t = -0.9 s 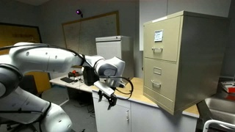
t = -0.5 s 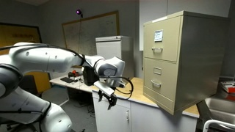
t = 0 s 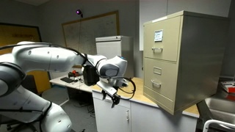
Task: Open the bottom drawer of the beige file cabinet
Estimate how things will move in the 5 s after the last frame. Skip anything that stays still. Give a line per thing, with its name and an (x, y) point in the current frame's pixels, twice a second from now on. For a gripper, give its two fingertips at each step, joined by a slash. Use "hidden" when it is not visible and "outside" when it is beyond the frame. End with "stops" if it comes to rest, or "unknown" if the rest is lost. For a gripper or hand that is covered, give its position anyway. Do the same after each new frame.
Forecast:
gripper: (112, 107)/(104, 100) (132, 95)/(124, 87) (148, 85)/(140, 78) (156, 83)/(150, 74) (158, 84)/(152, 76) (158, 89)/(154, 79) (157, 93)/(156, 83) (156, 88)/(156, 83) (156, 85)/(156, 84) (159, 86)/(159, 83) (154, 89)/(154, 81)

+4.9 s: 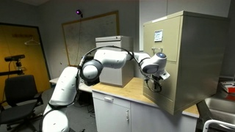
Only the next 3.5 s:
gripper: (155, 89)/(155, 82) (153, 87)/(152, 80) (153, 89)/(152, 81) (158, 94)/(158, 85) (158, 91)/(158, 85) (158, 87)/(158, 85) stops

